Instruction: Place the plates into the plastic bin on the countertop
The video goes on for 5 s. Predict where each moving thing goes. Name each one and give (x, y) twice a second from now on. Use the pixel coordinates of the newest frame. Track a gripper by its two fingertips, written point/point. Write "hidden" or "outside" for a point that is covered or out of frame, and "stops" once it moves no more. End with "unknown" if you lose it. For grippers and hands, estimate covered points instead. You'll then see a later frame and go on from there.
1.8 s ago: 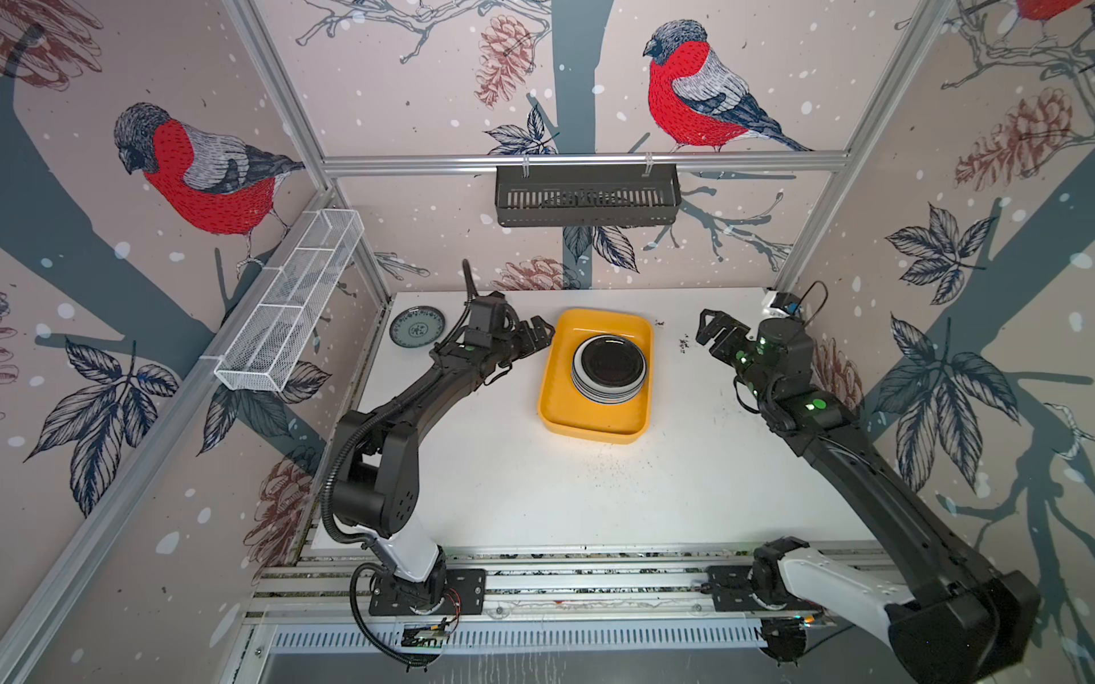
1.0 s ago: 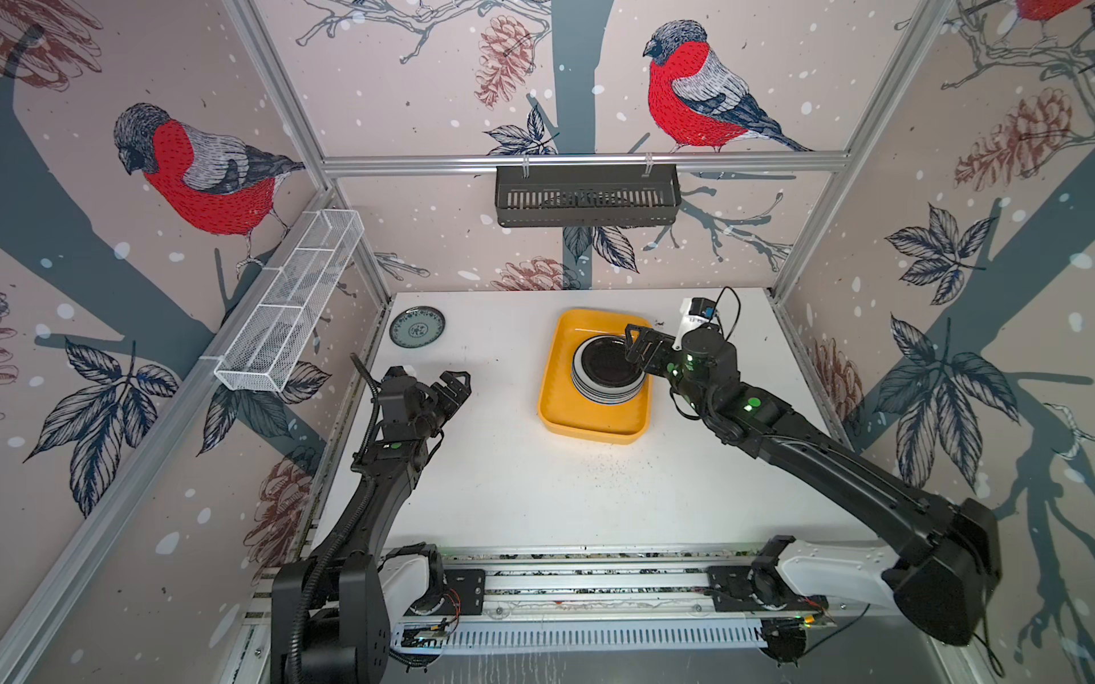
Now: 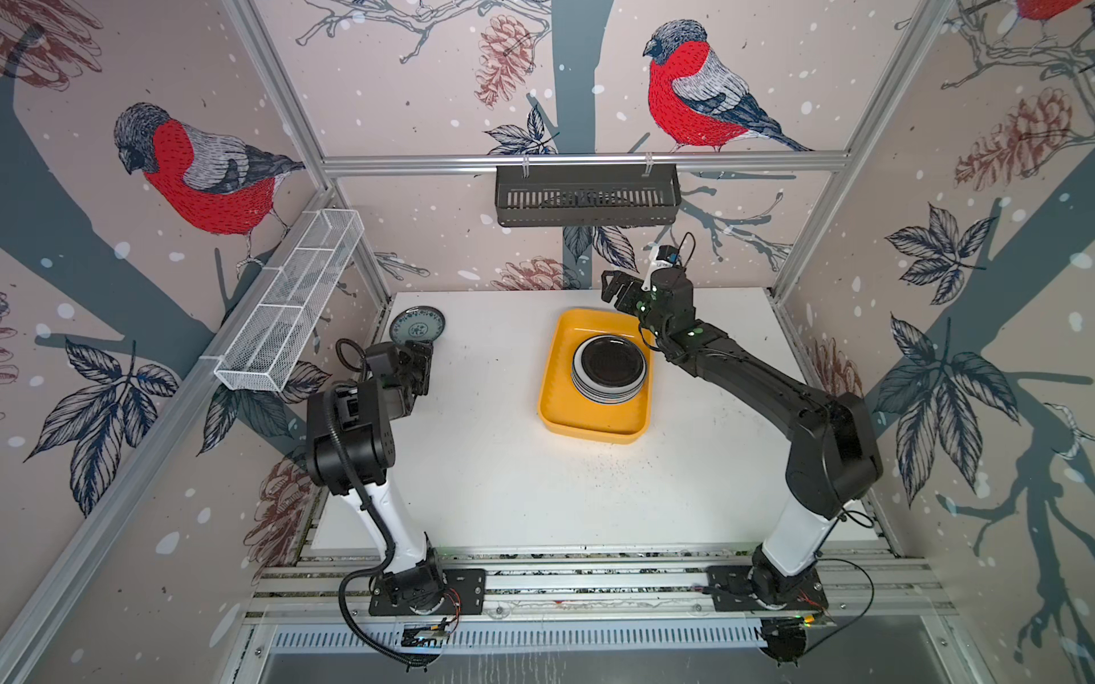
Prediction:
teal patterned plate: (417, 325) (417, 325) (417, 322) (425, 327) (449, 327) (505, 335) (562, 343) (597, 349) (606, 353) stops
robot's left gripper: (427, 371)/(431, 342) (424, 352)/(422, 331) (421, 346)/(420, 342) (422, 349)/(422, 347) (447, 354)/(447, 352) (494, 347)/(494, 345) (543, 359)/(544, 358) (574, 363)/(575, 361) (585, 366)/(586, 365) stops
robot's right gripper: (604, 273)/(638, 286) (623, 273)/(658, 289) (628, 272)/(663, 289) (629, 276)/(665, 293) (635, 290)/(671, 306) (643, 311)/(681, 326) (659, 330)/(698, 346) (682, 335)/(721, 354) (696, 341)/(734, 362) stops

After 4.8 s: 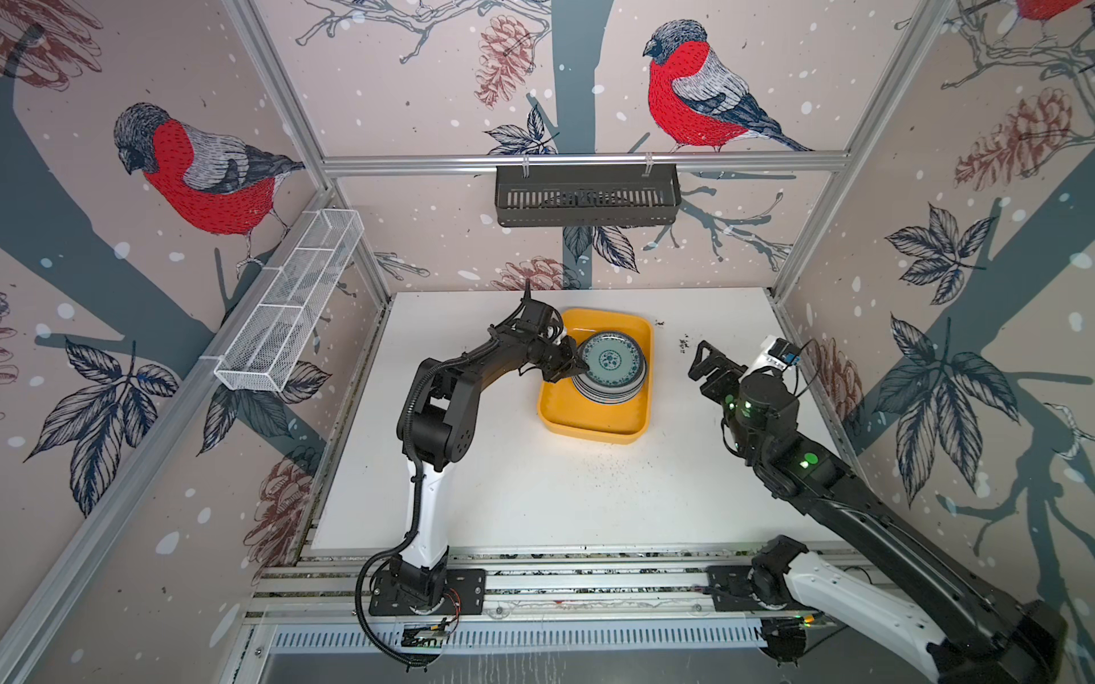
robot's left gripper: (587, 369)/(589, 368) (588, 371)/(595, 366) (577, 370)/(596, 357) (542, 347)/(565, 336) (435, 359)/(468, 342) (392, 396)/(431, 376) (390, 414)/(429, 395) (402, 399)/(442, 387) (415, 386)/(456, 380) stops
robot's right gripper: (702, 343)/(740, 366) (709, 345)/(746, 369) (715, 348)/(752, 372) (713, 339)/(752, 363) (751, 339)/(788, 367) (793, 382)/(835, 413) (791, 398)/(831, 428) (760, 384)/(802, 403) (730, 378)/(775, 389) stops

